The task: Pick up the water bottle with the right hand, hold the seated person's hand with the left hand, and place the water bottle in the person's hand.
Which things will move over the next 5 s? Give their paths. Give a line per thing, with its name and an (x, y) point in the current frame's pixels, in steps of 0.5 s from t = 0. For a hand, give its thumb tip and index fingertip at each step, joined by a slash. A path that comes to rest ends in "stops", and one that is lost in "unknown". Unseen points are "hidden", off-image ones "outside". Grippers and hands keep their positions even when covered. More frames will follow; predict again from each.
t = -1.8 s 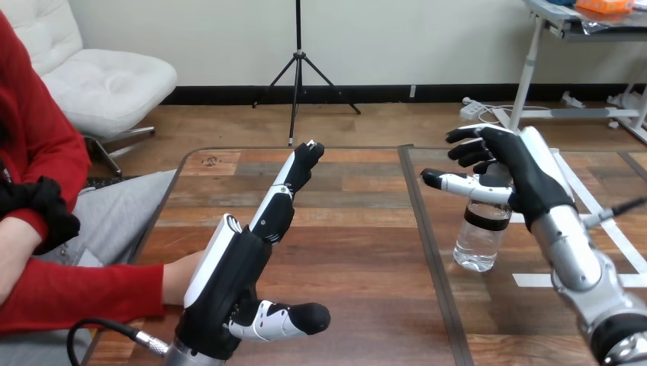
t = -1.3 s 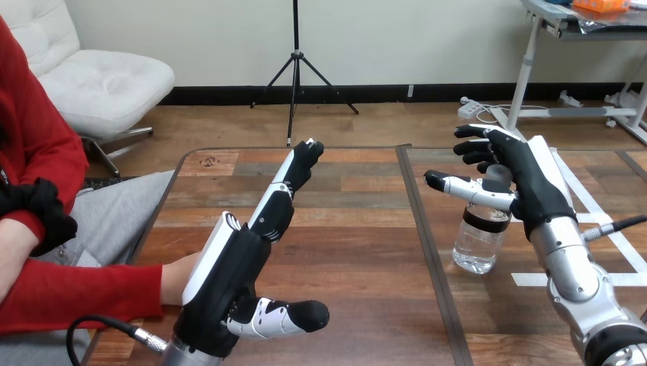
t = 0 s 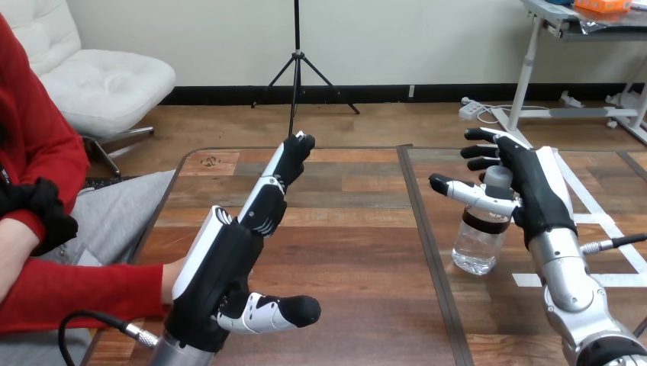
clear plastic water bottle: (484, 221) (481, 223) (477, 224) (475, 226) (472, 226) (472, 227) (473, 227) (474, 228) (476, 229) (479, 230) (481, 231)
left robot hand: (316, 310)/(310, 138) (316, 310)/(311, 135) (316, 310)/(311, 133) (315, 310)/(311, 132) (311, 312)/(309, 134) (308, 314)/(306, 136) (305, 315)/(303, 138) stops
right robot hand: (431, 181)/(466, 134) (429, 190)/(465, 143) (427, 199)/(464, 152) (426, 212)/(468, 164) (424, 224)/(473, 181) (424, 230)/(475, 193) (425, 234)/(477, 200) (428, 236)/(477, 204) (432, 238)/(476, 208) (434, 238)/(469, 213) (435, 238)/(462, 217)
human hand (with black scrunchie) on the left: outside outside outside outside outside outside outside outside (6, 283)/(32, 281) (79, 263)/(114, 251) (163, 254)/(200, 224)
human hand (with ring) on the right: (241, 249)/(239, 265) (243, 248)/(242, 265) (246, 248)/(246, 266) (247, 248)/(248, 266) (248, 247)/(249, 266) (251, 246)/(250, 266) (253, 246)/(251, 265) stops

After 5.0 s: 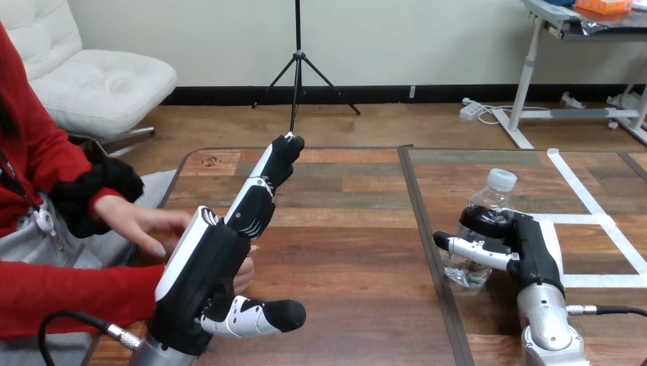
clear plastic water bottle: (481, 231) (482, 232) (477, 233) (467, 230) (456, 227) (441, 220) (426, 213) (413, 209) (403, 207) (391, 205) (387, 202)
left robot hand: (301, 315)/(300, 140) (300, 314)/(300, 140) (299, 313)/(301, 140) (304, 306)/(299, 141) (305, 298)/(293, 143) (291, 291)/(272, 146) (277, 285)/(251, 148) (258, 279)/(229, 148) (232, 275)/(203, 144) (211, 272)/(187, 140) (202, 266)/(183, 136)
right robot hand: (435, 238)/(462, 217) (435, 238)/(461, 218) (431, 238)/(457, 219) (421, 238)/(447, 218) (410, 238)/(435, 216) (395, 233)/(419, 209) (379, 229)/(403, 202) (366, 225)/(389, 197) (357, 223)/(379, 195) (344, 222)/(366, 194) (339, 217)/(360, 189)
human hand (with black scrunchie) on the left: (163, 254)/(200, 224) (147, 264)/(178, 255) (160, 253)/(188, 247) (170, 239)/(191, 237) (180, 228)/(195, 228) (183, 227)/(199, 225) (186, 226)/(204, 223) (204, 211)/(218, 212) (243, 176)/(249, 189) (257, 167)/(259, 184) (256, 168)/(257, 184)
human hand (with ring) on the right: (257, 247)/(253, 264) (257, 249)/(252, 266) (257, 253)/(249, 269) (239, 246)/(234, 262) (225, 240)/(221, 255) (226, 237)/(221, 254) (228, 233)/(221, 252) (231, 233)/(224, 253) (236, 236)/(235, 257) (243, 243)/(240, 262) (245, 244)/(241, 262)

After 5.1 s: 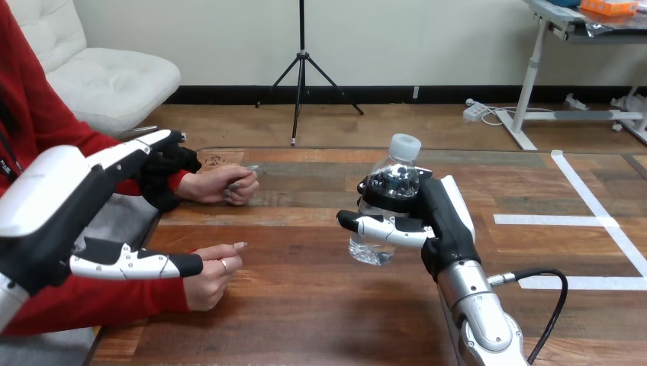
clear plastic water bottle: (386, 201) (389, 201) (391, 200) (394, 195) (396, 187) (401, 180) (404, 178) (406, 177) (409, 177) (412, 175) (417, 175)
left robot hand: (200, 265)/(183, 135) (201, 272)/(190, 148) (196, 293)/(199, 175) (185, 313)/(198, 202) (173, 329)/(191, 223) (167, 343)/(188, 242) (162, 351)/(181, 250) (158, 354)/(178, 254) (156, 354)/(177, 254) (156, 348)/(182, 248) (157, 344)/(182, 246)
right robot hand: (339, 216)/(359, 188) (340, 217)/(360, 188) (342, 216)/(363, 186) (344, 212)/(364, 180) (344, 206)/(365, 172) (347, 199)/(367, 165) (349, 196)/(370, 162) (352, 196)/(373, 160) (355, 195)/(376, 160) (358, 194)/(378, 158) (361, 193)/(381, 157)
human hand (with ring) on the right: (246, 244)/(241, 262) (245, 244)/(241, 262) (245, 244)/(241, 262) (246, 245)/(241, 262) (246, 245)/(242, 263) (246, 246)/(242, 263) (248, 247)/(242, 264) (248, 250)/(242, 267) (250, 253)/(243, 269) (258, 257)/(248, 273) (267, 260)/(254, 275)

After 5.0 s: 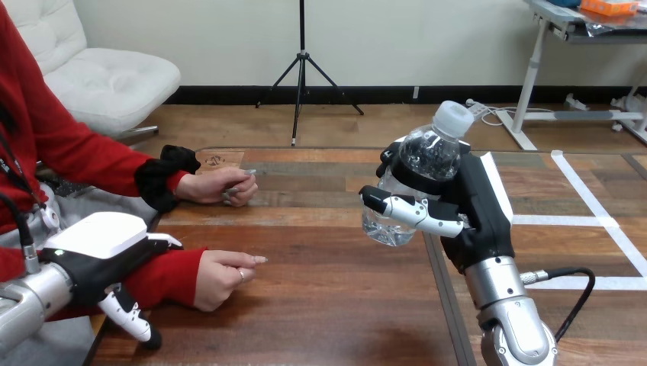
clear plastic water bottle: (417, 175) (416, 176) (416, 178) (415, 179) (414, 180) (412, 180) (407, 181) (400, 185) (387, 193) (377, 199) (373, 202)
left robot hand: (157, 344)/(182, 246) (158, 339)/(181, 247) (160, 335)/(181, 249) (161, 331)/(180, 250) (165, 327)/(182, 250) (168, 323)/(183, 251) (171, 321)/(184, 251) (175, 320)/(187, 250) (181, 315)/(191, 247) (187, 311)/(196, 243) (192, 308)/(200, 238)
right robot hand: (361, 193)/(381, 157) (361, 195)/(381, 159) (361, 196)/(380, 160) (361, 197)/(380, 162) (359, 198)/(378, 162) (357, 199)/(376, 163) (352, 200)/(371, 164) (345, 204)/(363, 169) (334, 213)/(352, 177) (326, 220)/(344, 183) (320, 223)/(340, 186)
human hand (with ring) on the right: (267, 260)/(254, 275) (268, 261)/(255, 275) (268, 261)/(256, 276) (269, 262)/(257, 276) (269, 262)/(258, 276) (270, 262)/(259, 276) (270, 263)/(259, 277) (272, 264)/(263, 279) (276, 262)/(276, 281) (281, 256)/(289, 284) (285, 244)/(305, 290)

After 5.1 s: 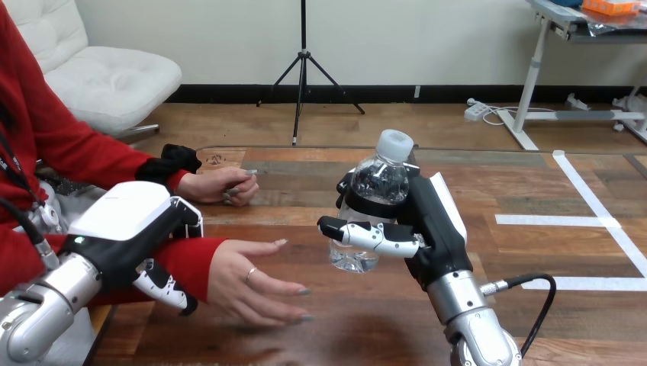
clear plastic water bottle: (372, 202) (369, 199) (365, 203) (355, 206) (333, 210) (329, 210) (328, 207) (327, 208) (328, 210) (333, 207) (334, 207)
left robot hand: (193, 307)/(201, 238) (198, 302)/(207, 231) (205, 300)/(212, 227) (214, 298)/(221, 225) (222, 296)/(227, 223) (227, 293)/(232, 220) (230, 291)/(235, 219) (232, 291)/(239, 219) (237, 290)/(243, 217) (241, 290)/(247, 216) (242, 291)/(249, 216)
right robot hand: (319, 223)/(339, 187) (315, 221)/(335, 185) (312, 225)/(332, 189) (302, 227)/(321, 192) (279, 237)/(298, 197) (274, 235)/(293, 195) (272, 230)/(292, 191) (270, 232)/(291, 192) (271, 234)/(293, 194) (275, 230)/(297, 191) (277, 230)/(298, 190)
human hand (with ring) on the right: (286, 242)/(308, 291) (291, 232)/(318, 285) (295, 230)/(323, 282) (306, 233)/(334, 278) (308, 228)/(335, 280) (310, 227)/(338, 271) (310, 226)/(337, 266) (310, 226)/(337, 267) (312, 226)/(339, 267) stops

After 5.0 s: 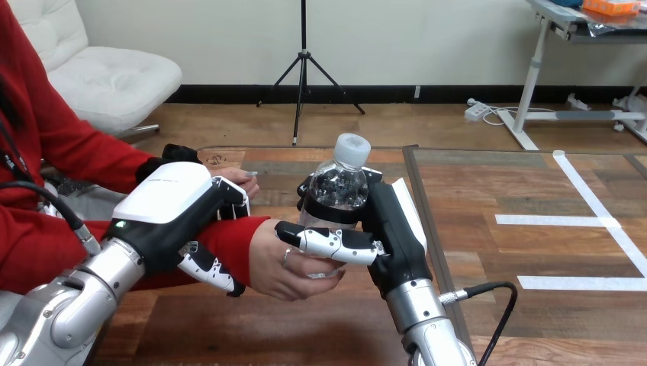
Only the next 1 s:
left robot hand: (242, 291)/(249, 216) (248, 292)/(259, 205) (254, 293)/(269, 194)
right robot hand: (277, 230)/(298, 190) (280, 222)/(303, 169) (282, 214)/(307, 149)

